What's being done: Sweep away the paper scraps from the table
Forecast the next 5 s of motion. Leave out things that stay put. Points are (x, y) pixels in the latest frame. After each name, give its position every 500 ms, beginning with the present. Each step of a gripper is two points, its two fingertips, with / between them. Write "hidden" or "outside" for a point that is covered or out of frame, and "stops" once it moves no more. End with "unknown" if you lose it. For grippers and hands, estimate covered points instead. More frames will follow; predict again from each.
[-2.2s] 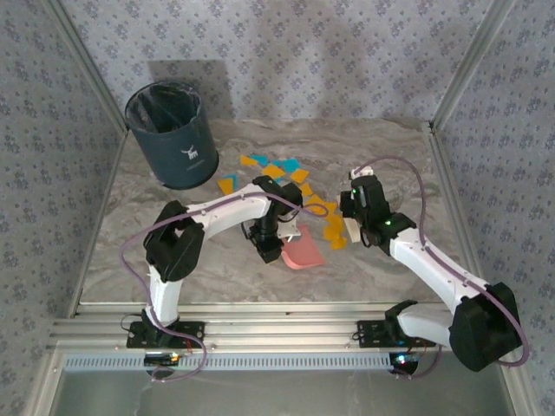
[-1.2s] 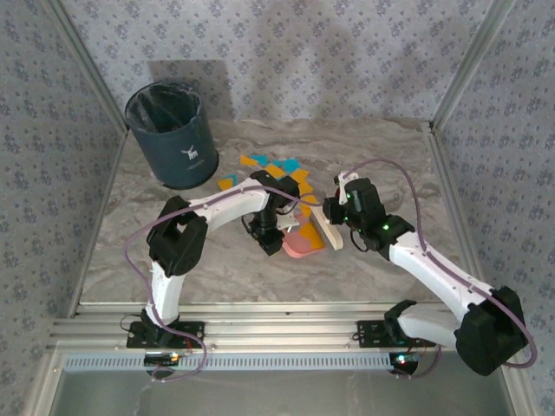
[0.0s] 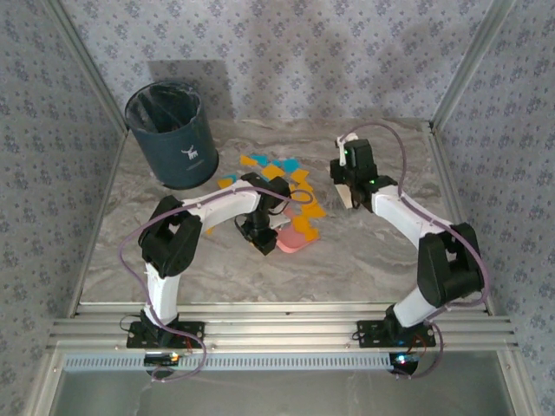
pink dustpan: (293, 233) (292, 232) (292, 232) (292, 232) (293, 237) (292, 237) (293, 238) (288, 237) (272, 233) (261, 225) (263, 220)
cream hand brush: (343, 185) (323, 189) (312, 203) (311, 211) (328, 203) (325, 212) (312, 218) (312, 213) (323, 201) (318, 191) (305, 193)
orange paper scrap: (311, 234) (310, 233) (309, 233) (308, 233) (312, 236) (312, 236) (303, 242) (297, 242) (282, 236) (271, 228) (273, 223)
orange paper scrap: (303, 226) (302, 225) (297, 231) (296, 236) (297, 240) (297, 240) (293, 244) (288, 244) (273, 239) (262, 231) (264, 225)
orange paper scrap: (300, 223) (299, 222) (297, 227) (293, 231) (295, 235) (295, 235) (290, 239) (285, 239) (270, 235) (259, 227) (261, 222)
orange paper scrap: (317, 211) (317, 211) (307, 221) (302, 227) (308, 227) (308, 227) (300, 234) (295, 234) (278, 230) (268, 222) (270, 217)
orange paper scrap: (308, 204) (307, 204) (297, 213) (296, 224) (301, 224) (301, 224) (294, 228) (289, 229) (272, 224) (263, 217) (266, 212)
orange paper scrap: (305, 189) (304, 189) (294, 196) (291, 197) stops
robot's left gripper: (258, 249)/(263, 253) (257, 249)/(263, 253) (258, 249)/(263, 254) (258, 250)/(263, 254) (258, 254)/(263, 258) (259, 254)/(264, 258) (259, 254)/(264, 259) (255, 254)/(260, 258) (241, 253)/(247, 257) (231, 246)/(237, 249) (236, 239)/(242, 242)
robot's right gripper: (336, 163)/(343, 162) (312, 169)/(319, 167) (303, 182)/(309, 179) (302, 187)/(308, 184) (320, 182)/(327, 179) (316, 191)/(323, 189) (307, 194)/(313, 192) (308, 190)/(314, 188) (317, 179)/(324, 177) (310, 168)/(316, 166) (296, 173)/(303, 170)

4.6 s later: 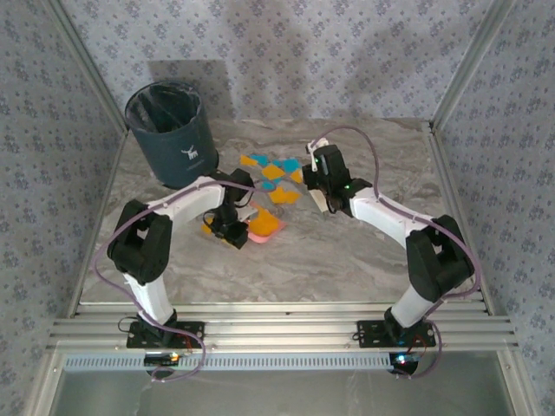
pink dustpan: (259, 224) (265, 219) (266, 220) (269, 223) (272, 226) (274, 229) (273, 228) (272, 227) (270, 222) (267, 200) (255, 166)
cream hand brush: (317, 189) (303, 194) (293, 205) (294, 204) (296, 204) (296, 204) (294, 208) (296, 208) (318, 199) (341, 202) (345, 204)
orange paper scrap: (269, 226) (274, 222) (276, 224) (278, 227) (281, 230) (282, 233) (281, 234) (280, 233) (278, 227) (276, 204) (264, 169)
orange paper scrap: (260, 229) (265, 224) (267, 225) (270, 229) (272, 232) (274, 235) (273, 235) (272, 234) (270, 228) (267, 206) (254, 173)
orange paper scrap: (257, 225) (262, 221) (264, 222) (266, 225) (269, 229) (270, 231) (270, 231) (268, 231) (267, 224) (263, 202) (250, 168)
orange paper scrap: (266, 220) (271, 216) (272, 218) (275, 221) (277, 224) (279, 227) (278, 228) (276, 227) (276, 220) (272, 197) (260, 162)
orange paper scrap: (261, 216) (267, 211) (268, 214) (270, 218) (272, 222) (274, 224) (273, 224) (272, 224) (270, 216) (266, 192) (254, 157)
orange paper scrap: (291, 197) (286, 198) (274, 206) (274, 209) (275, 212) (275, 214) (274, 216) (273, 216) (270, 209) (267, 186) (252, 152)
robot's left gripper: (231, 244)/(237, 248) (236, 239)/(242, 242) (237, 240)/(243, 244) (239, 242)/(244, 245) (241, 247)/(247, 250) (243, 248)/(248, 252) (243, 247)/(248, 251) (241, 247)/(247, 251) (240, 242)/(245, 246) (240, 225)/(246, 228) (238, 196)/(244, 199)
robot's right gripper: (308, 168)/(315, 166) (294, 174)/(300, 171) (282, 185)/(288, 182) (286, 191)/(292, 187) (296, 179)/(302, 176) (287, 183)/(293, 180) (284, 187)/(290, 184) (289, 185)/(295, 182) (319, 175)/(325, 173) (346, 180)/(353, 180) (354, 185)/(361, 185)

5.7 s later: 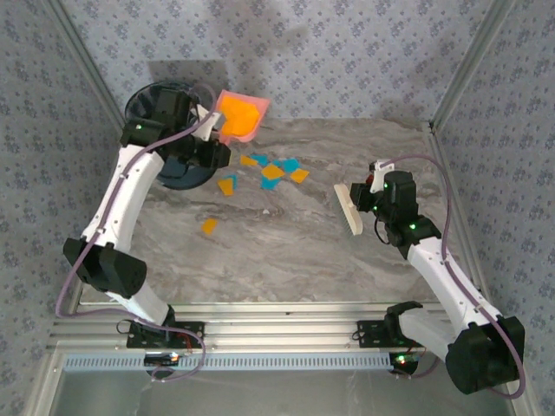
pink dustpan: (238, 119) (209, 94) (188, 84) (179, 81) (175, 79) (174, 79) (174, 80) (173, 84) (172, 87) (172, 78) (168, 80)
orange paper scrap: (247, 120) (215, 96) (189, 88) (173, 89) (166, 91) hidden hidden hidden hidden hidden hidden
orange paper scrap: (237, 126) (207, 102) (184, 94) (170, 94) (164, 95) hidden hidden hidden hidden hidden hidden
orange paper scrap: (232, 120) (202, 97) (179, 89) (166, 91) (161, 94) hidden hidden hidden hidden hidden hidden
orange paper scrap: (244, 113) (213, 89) (187, 80) (173, 83) (167, 87) hidden hidden hidden hidden hidden hidden
orange paper scrap: (236, 108) (205, 87) (181, 80) (168, 84) (164, 88) hidden hidden hidden hidden hidden hidden
orange paper scrap: (232, 104) (201, 85) (179, 78) (170, 80) (169, 85) (169, 88) hidden hidden hidden hidden hidden
robot's left gripper: (222, 159)/(229, 160) (207, 138)/(213, 136) (197, 124)/(201, 120) (194, 118)/(196, 112) (191, 114)/(191, 107) (191, 113)/(191, 106) (191, 110)/(189, 103) (192, 110)/(188, 103) (191, 111)/(187, 104) (192, 106)/(188, 99) (190, 106)/(185, 99)

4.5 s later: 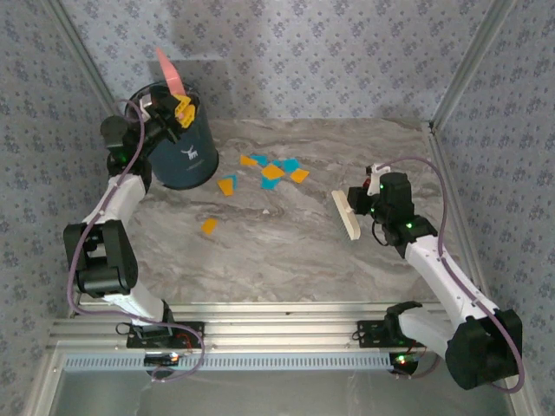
pink dustpan: (172, 78) (168, 80) (169, 78) (184, 86) (209, 110) (236, 142) (221, 137) (233, 145) (236, 147) (245, 157) (255, 170)
cream hand brush: (348, 212) (348, 212) (348, 212) (347, 213) (345, 215) (327, 214) (301, 182) (282, 159) (286, 164) (306, 177) (319, 191)
orange paper scrap: (299, 175) (299, 175) (299, 175) (299, 175) (299, 175) (299, 175) hidden (299, 175) (300, 176) (311, 185) (326, 202)
orange paper scrap: (272, 172) (272, 172) (272, 172) (272, 172) (272, 172) (272, 172) (272, 172) (272, 172) (273, 172) (291, 180) (307, 196)
blue paper scrap: (290, 165) (290, 165) (290, 165) (290, 165) (290, 165) (290, 165) (290, 165) (290, 165) (291, 165) hidden (327, 192)
blue paper scrap: (260, 159) (260, 159) (260, 159) (260, 159) (260, 159) (260, 159) (260, 159) (260, 159) (262, 159) (281, 166) (298, 180)
blue paper scrap: (270, 182) (270, 182) (270, 182) (270, 182) (270, 182) (270, 182) (270, 182) (270, 182) (271, 183) (286, 191) (301, 207)
robot's left gripper: (192, 106)/(188, 99) (190, 106)/(185, 100) (191, 102)/(186, 96) (190, 109)/(191, 103) (209, 153)/(214, 152) (218, 182)/(225, 183) (207, 178)/(215, 180) (214, 183)/(221, 186) (216, 185)/(223, 188) (222, 192)/(229, 195) (228, 200)/(235, 203)
robot's right gripper: (351, 190)/(358, 190) (352, 190)/(359, 190) (351, 190)/(358, 190) (350, 191)/(357, 191) (349, 192)/(356, 192) (334, 192)/(339, 192) (314, 159)/(319, 161) (298, 137)/(302, 141) (302, 144)/(306, 148) (322, 157)/(327, 161) (337, 173)/(342, 176)

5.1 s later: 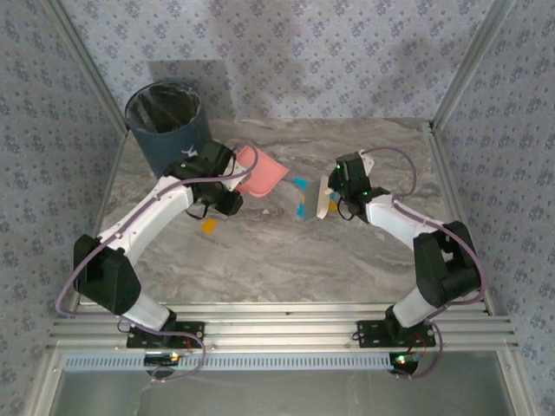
pink dustpan: (257, 172) (267, 188) (275, 206) (280, 219) (280, 226) (280, 229) (280, 230) (280, 230) (279, 228) stops
cream hand brush: (322, 194) (325, 190) (346, 189) (359, 192) (350, 195) (339, 198) (330, 200) (321, 202) (319, 203) (316, 204) (314, 205)
orange paper scrap: (329, 205) (331, 207) (331, 207) (330, 207) (330, 207) (330, 207) (322, 209) (312, 212) (305, 217) (298, 222) (290, 226)
orange paper scrap: (310, 199) (313, 203) (313, 204) (313, 204) (313, 204) (313, 204) (307, 206) (299, 210) (291, 214) (283, 218) (275, 222)
blue paper scrap: (327, 192) hidden (325, 192) (325, 192) (325, 192) (324, 193) (316, 196) (306, 199) (299, 204) (292, 209) (285, 213)
blue paper scrap: (301, 183) (301, 188) (302, 189) (303, 189) (304, 189) (304, 189) (299, 191) (292, 194) (289, 195) (286, 196) (283, 197)
blue paper scrap: (304, 210) (309, 214) (310, 215) (310, 215) (310, 215) (310, 215) (304, 218) (297, 221) (288, 223) (280, 226) (271, 228)
robot's left gripper: (230, 202)/(236, 206) (238, 213)/(243, 218) (244, 228)/(248, 233) (248, 238)/(252, 243) (248, 244)/(253, 248) (248, 246)/(253, 250) (248, 246)/(253, 250) (248, 246)/(253, 250) (248, 246)/(253, 251) (248, 246)/(252, 250) (244, 243)/(249, 247)
robot's right gripper: (337, 174)/(343, 178) (329, 168)/(335, 170) (354, 166)/(361, 167) (359, 168)/(367, 168) (346, 167)/(353, 166) (331, 172)/(338, 170) (319, 177)/(326, 174) (307, 182)/(314, 179) (296, 189)/(302, 185) (290, 194)/(296, 190) (301, 185)/(308, 182)

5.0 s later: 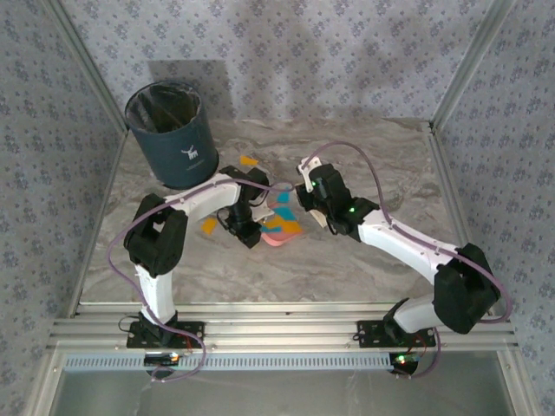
pink dustpan: (277, 225) (271, 220) (269, 219) (268, 218) (268, 218) (268, 218) (268, 218) (268, 218) (268, 214) (269, 207) (270, 200)
cream hand brush: (314, 205) (315, 199) (307, 190) (295, 193) (284, 199) (287, 201) (287, 202) (286, 203) (297, 201) (315, 199) (333, 197)
orange paper scrap: (290, 226) (285, 221) (283, 220) (282, 219) (280, 221) (278, 223) (278, 223) (278, 223) (279, 219) (281, 212) (283, 205)
orange paper scrap: (275, 222) (269, 217) (268, 216) (266, 215) (263, 218) (261, 219) (261, 219) (261, 219) (261, 215) (262, 209) (263, 202)
blue paper scrap: (285, 213) (280, 209) (278, 207) (276, 206) (273, 208) (271, 211) (271, 211) (271, 211) (272, 206) (273, 199) (274, 192)
blue paper scrap: (283, 197) (283, 197) (282, 197) (278, 200) (271, 205) (270, 209) (270, 209) (270, 209) (271, 205) (272, 198) (272, 191)
robot's left gripper: (244, 243)/(250, 247) (239, 239)/(245, 243) (239, 239)/(244, 242) (238, 238)/(243, 241) (238, 238)/(243, 241) (238, 238)/(243, 241) (238, 238)/(244, 242) (238, 238)/(244, 242) (238, 238)/(244, 242) (238, 238)/(244, 241) (241, 224)/(247, 228)
robot's right gripper: (301, 185)/(308, 182) (306, 175)/(313, 172) (295, 166)/(301, 163) (282, 174)/(288, 170) (273, 179)/(279, 176) (283, 178)/(290, 175) (296, 174)/(302, 172) (281, 180)/(287, 177) (280, 179)/(286, 177) (304, 173)/(311, 171) (329, 174)/(336, 173)

